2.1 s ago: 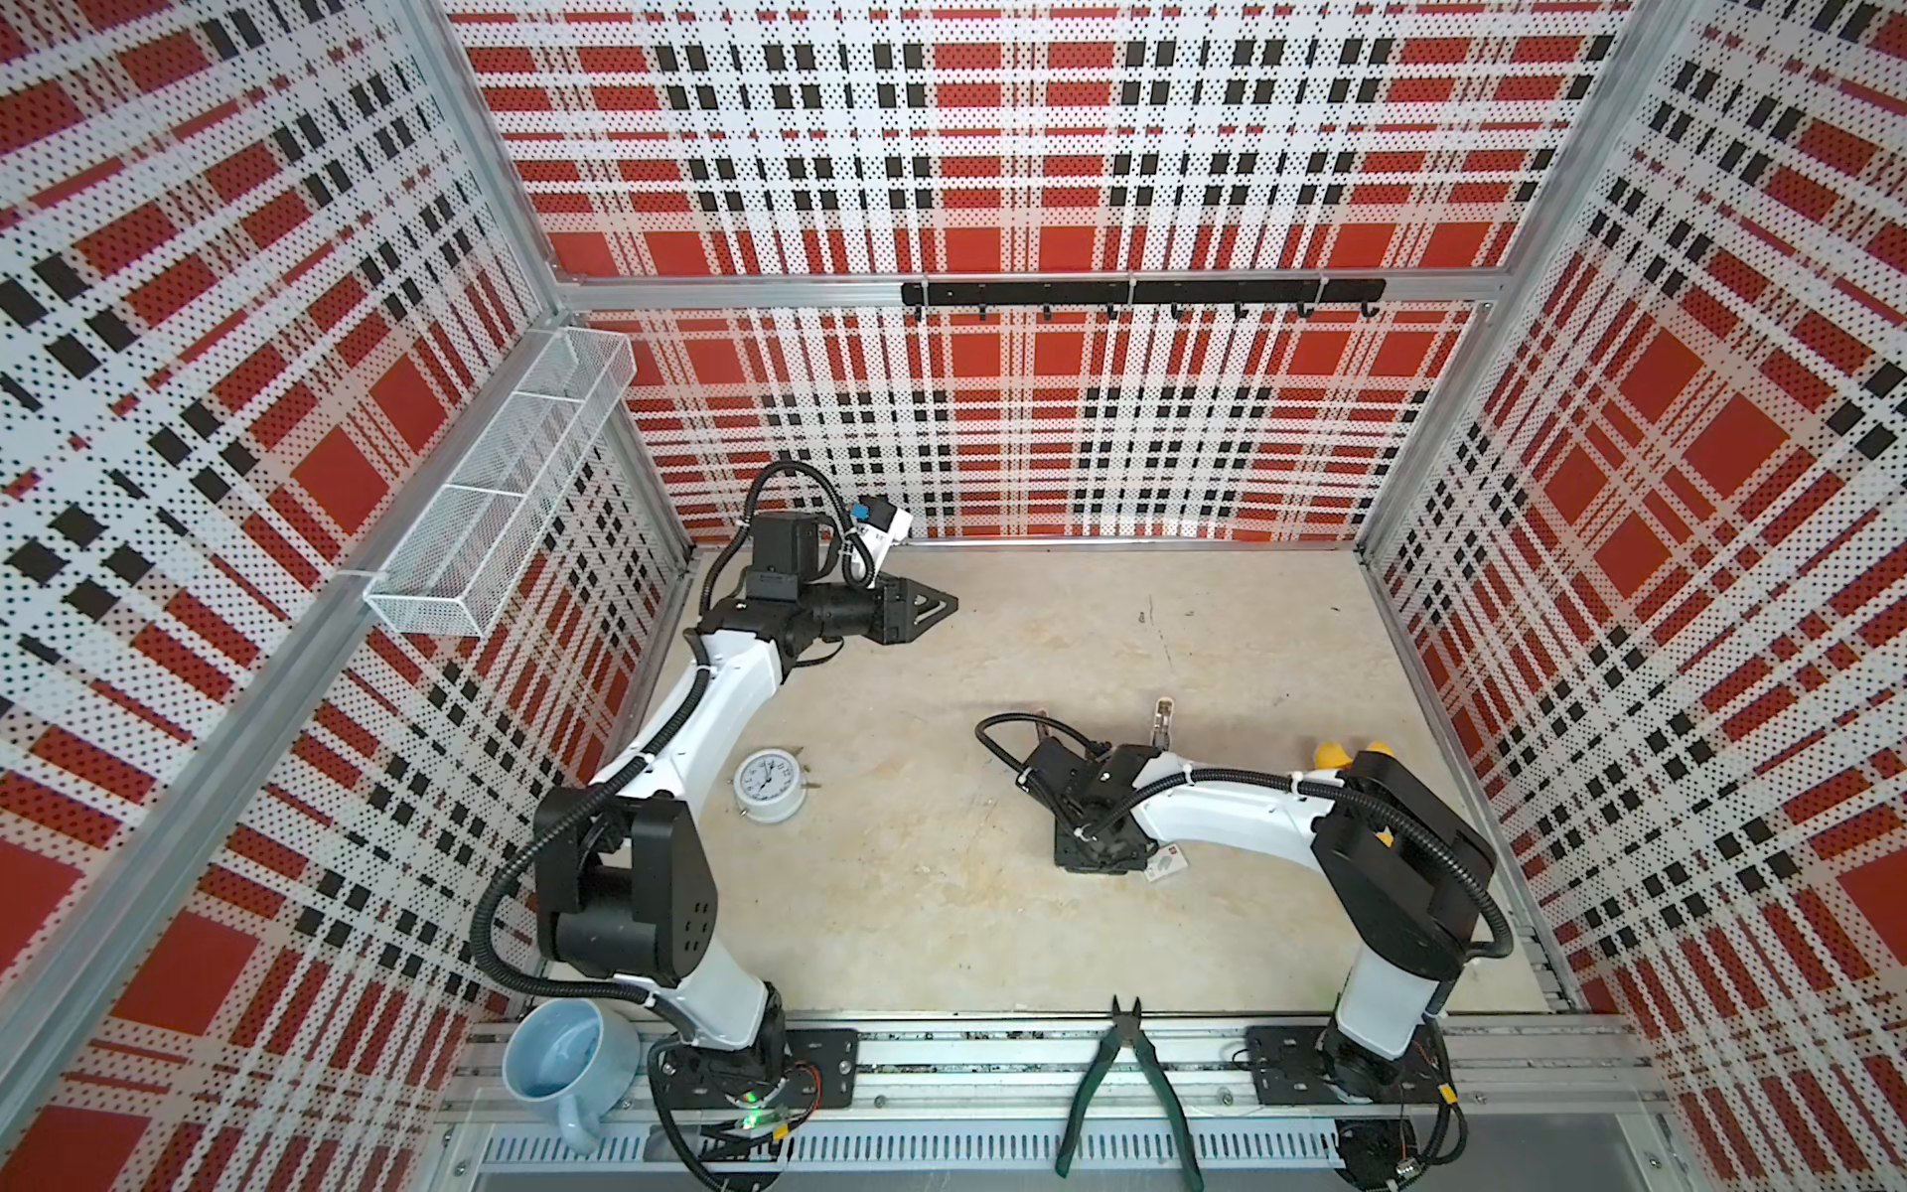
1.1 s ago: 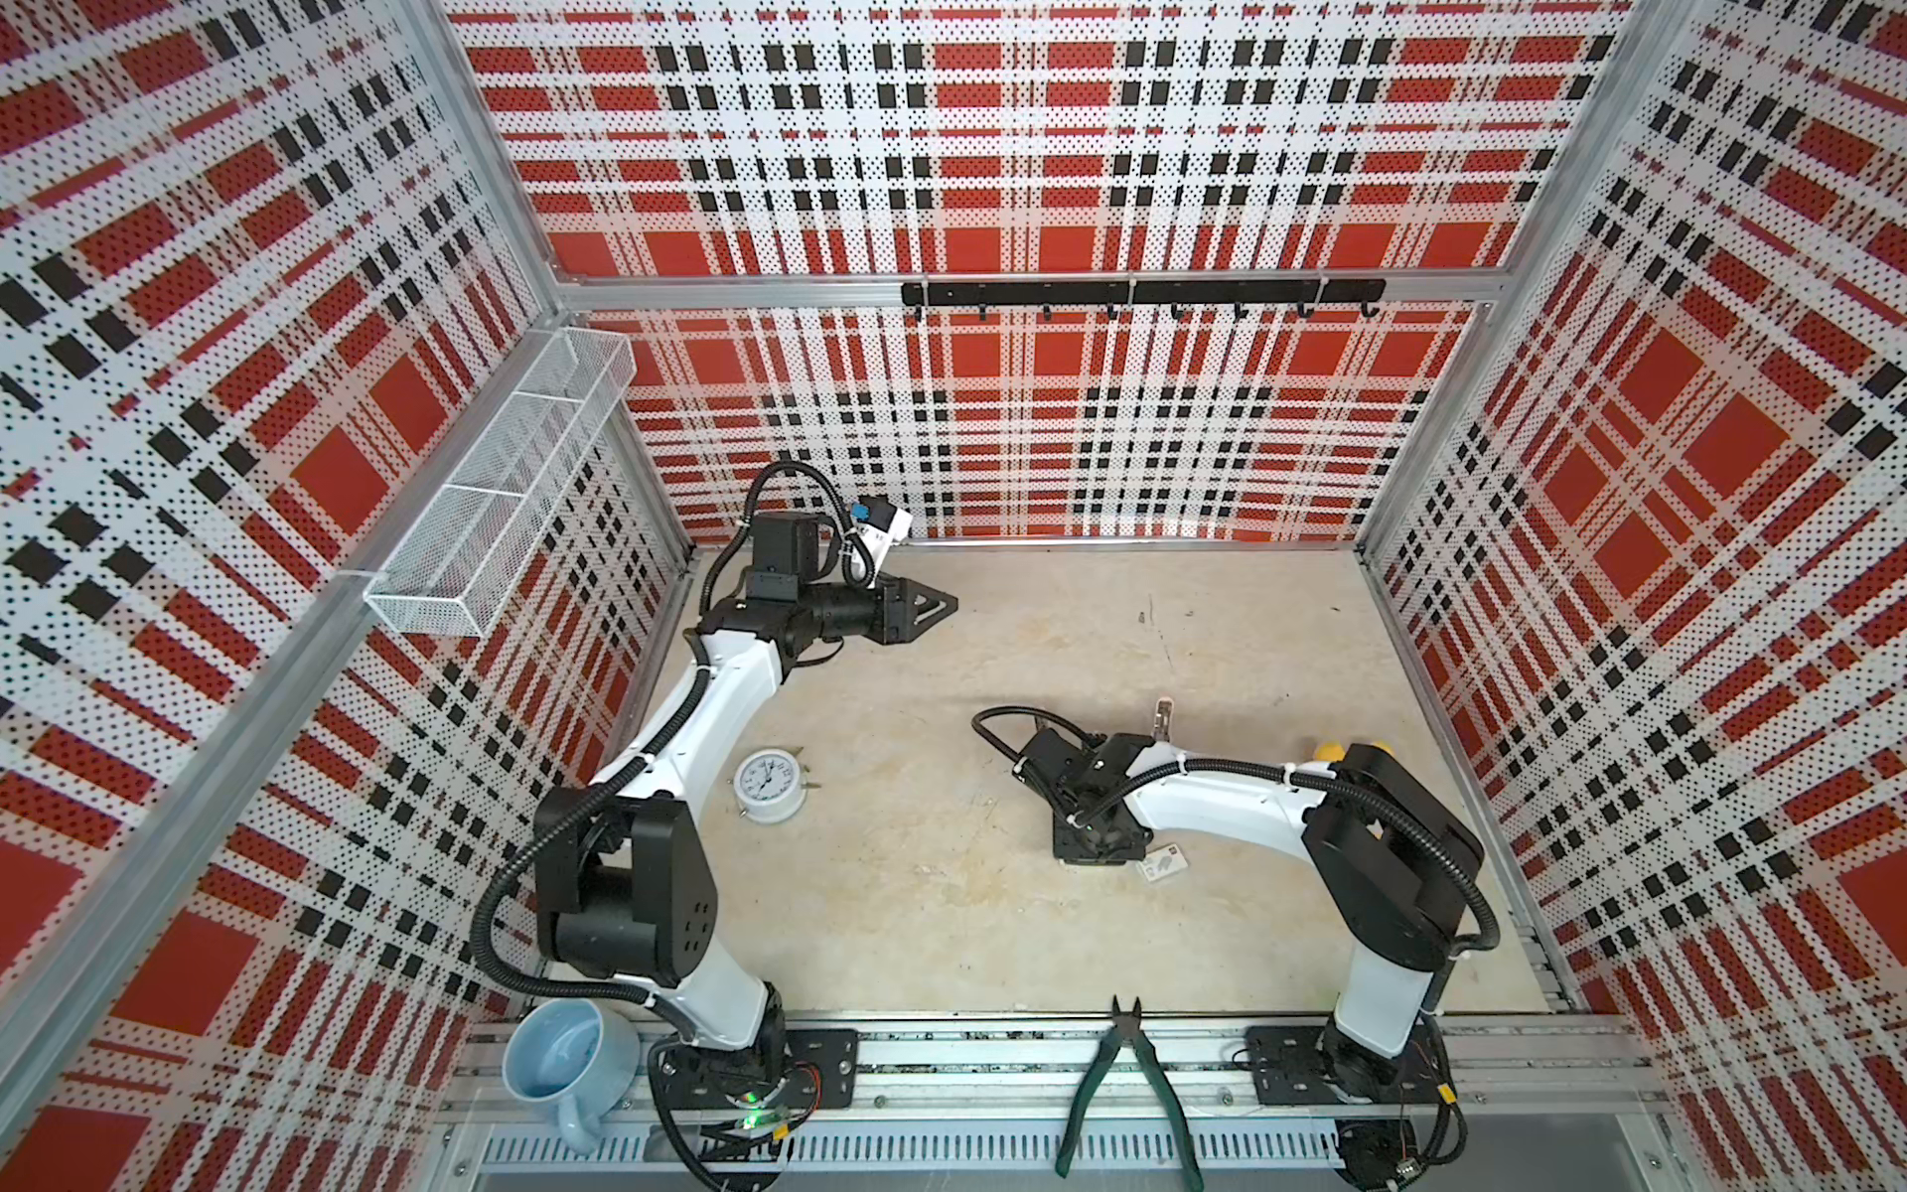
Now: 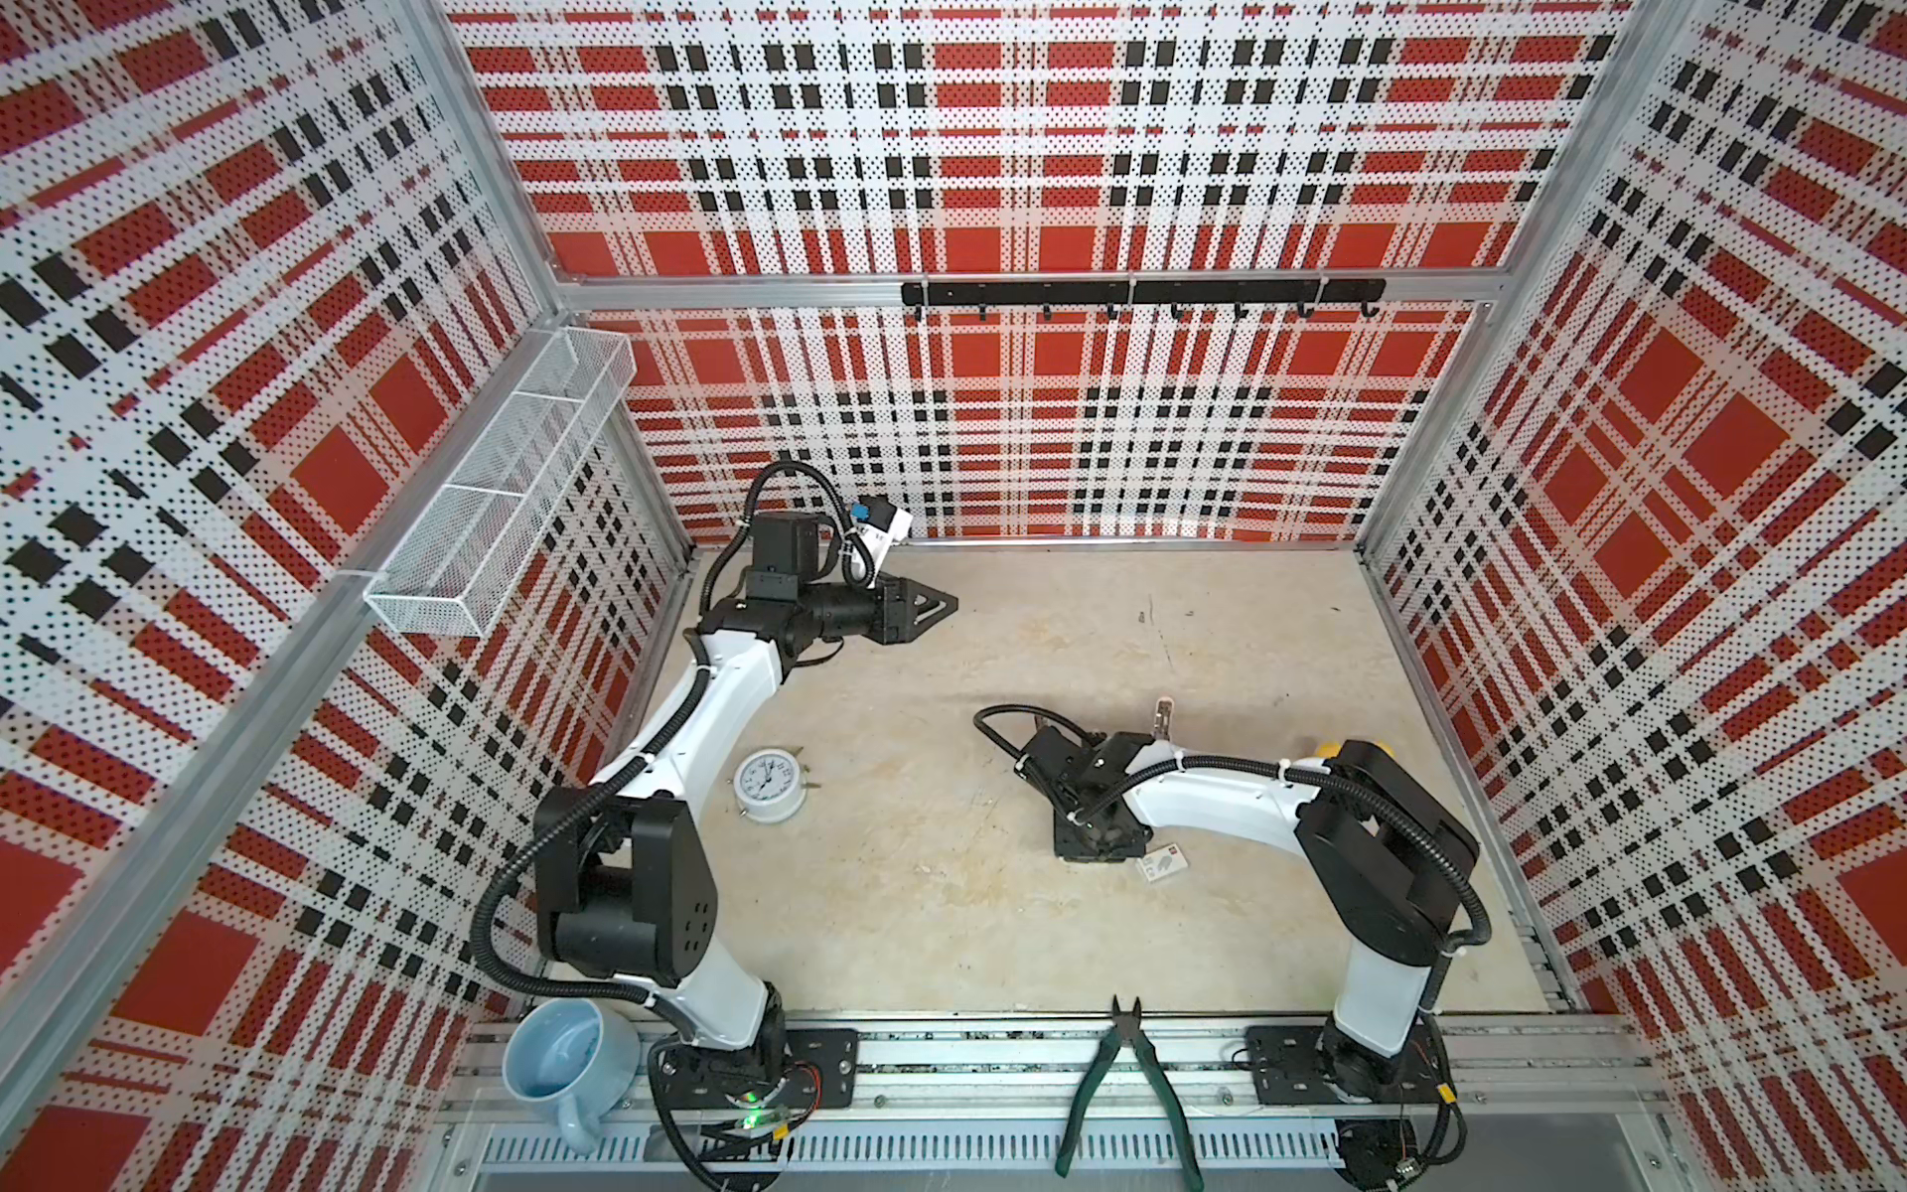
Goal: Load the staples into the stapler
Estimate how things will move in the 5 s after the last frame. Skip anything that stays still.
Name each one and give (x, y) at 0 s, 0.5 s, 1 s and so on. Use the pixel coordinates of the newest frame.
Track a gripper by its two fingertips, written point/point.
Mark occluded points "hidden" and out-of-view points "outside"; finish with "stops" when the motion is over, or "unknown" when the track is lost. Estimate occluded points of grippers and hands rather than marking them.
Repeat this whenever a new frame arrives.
robot's right gripper: (1090, 844)/(1102, 845) (1090, 841)/(1097, 841) (1089, 836)/(1097, 835) (1087, 818)/(1094, 817) (1105, 774)/(1112, 774) (1157, 746)/(1165, 747) stops

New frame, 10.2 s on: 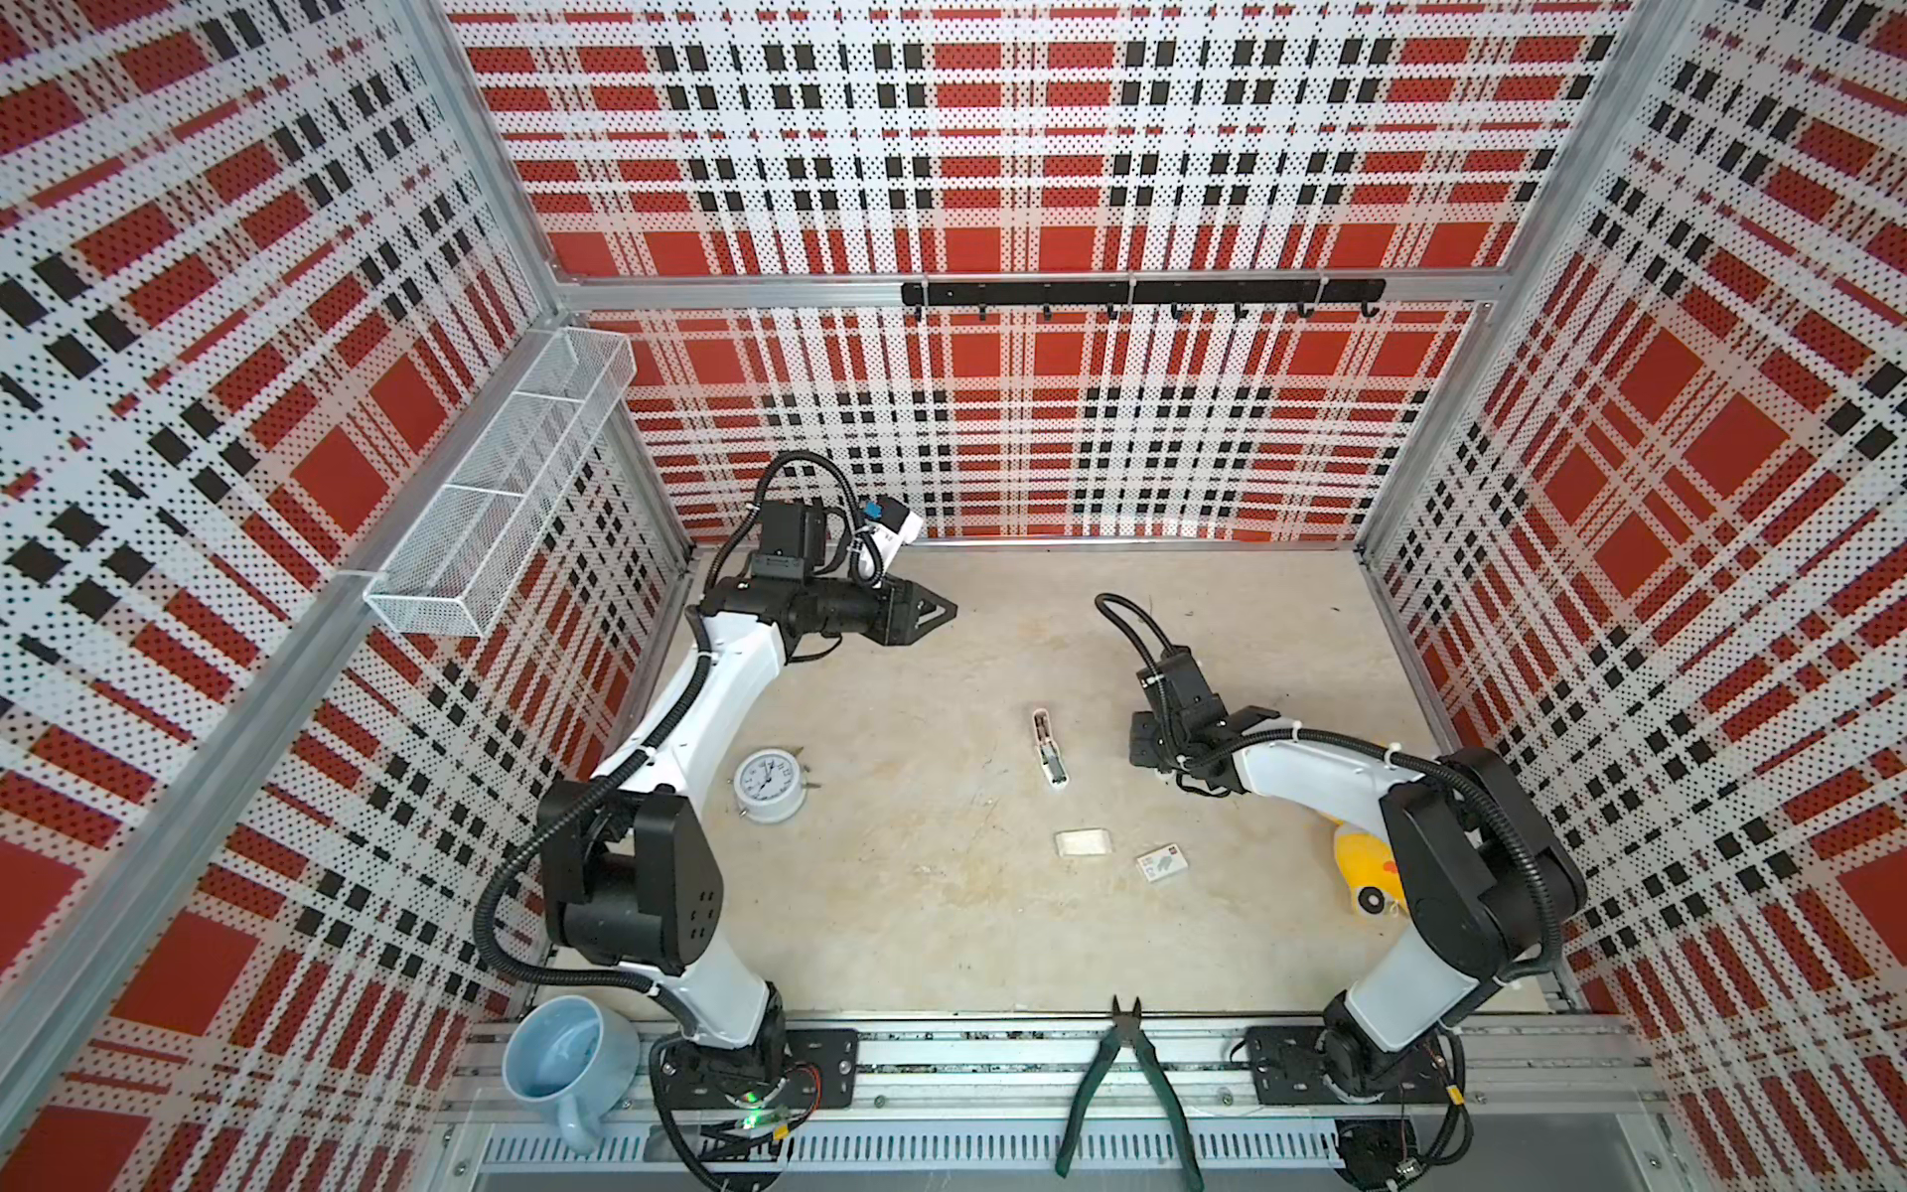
robot's right gripper: (1145, 735)/(1164, 736) (1139, 730)/(1160, 732) (1138, 730)/(1159, 731) (1140, 737)/(1161, 738) (1142, 738)/(1161, 740) (1146, 746)/(1166, 748) (1115, 723)/(1139, 722) (1053, 772)/(1083, 764) (1045, 771)/(1075, 762) (1039, 770)/(1068, 758) (1036, 769)/(1058, 757)

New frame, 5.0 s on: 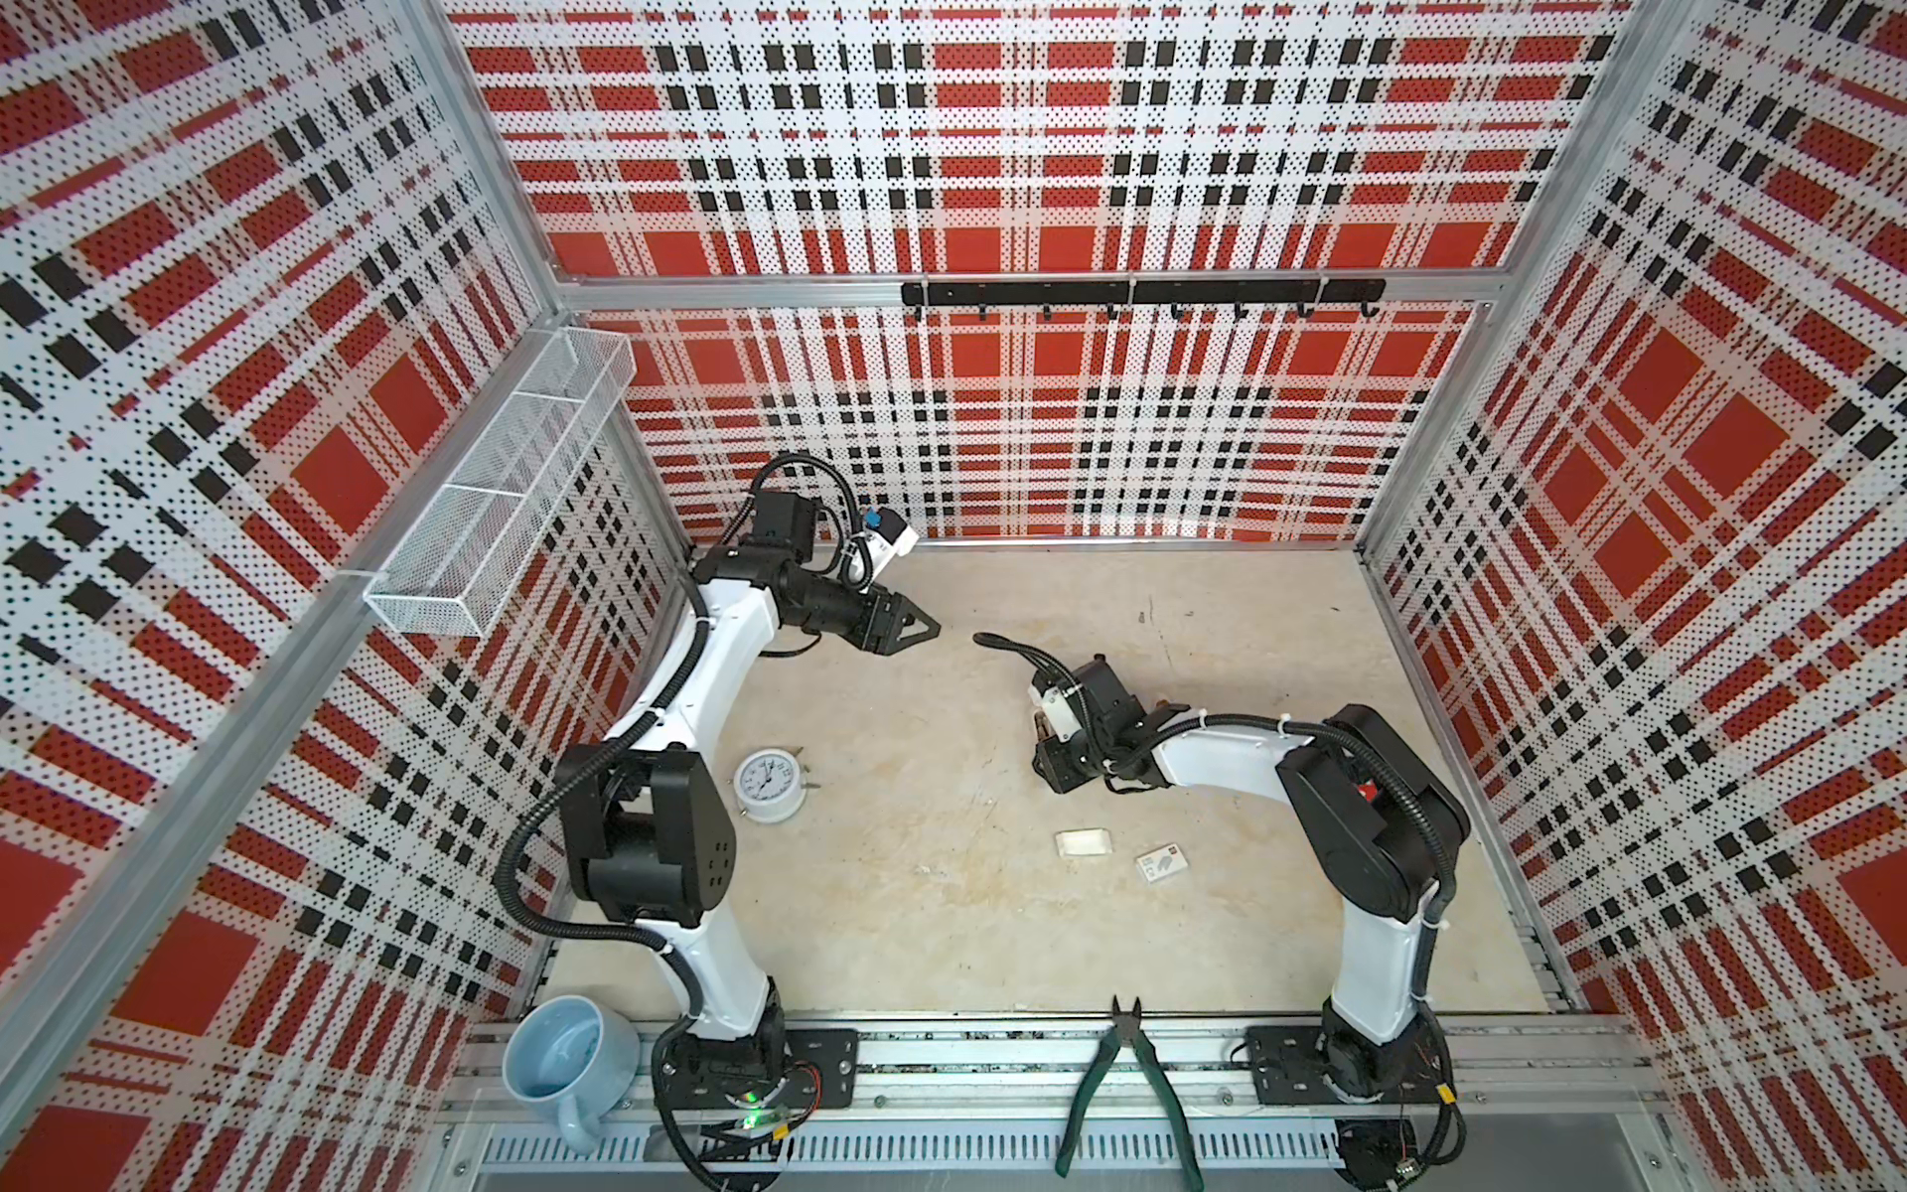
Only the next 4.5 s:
small pink stapler: (1046, 748) (1031, 748) (1007, 754) stops
robot's left gripper: (916, 617)/(937, 631) (909, 620)/(931, 633) (900, 628)/(922, 641) (933, 650)/(953, 661) (959, 684)/(978, 687) (967, 709)/(983, 708) (977, 715)/(988, 713) (979, 724)/(988, 723) (975, 741)/(986, 739) (966, 740)/(982, 741)
robot's right gripper: (1035, 768)/(1056, 757) (1018, 766)/(1033, 755) (998, 772)/(1018, 755) (1035, 740)/(1052, 736) (1041, 796)/(1051, 799) (1040, 787)/(1046, 790) (1036, 780)/(1040, 783) (1036, 771)/(1041, 774) (1032, 758)/(1037, 760) (1041, 738)/(1045, 740)

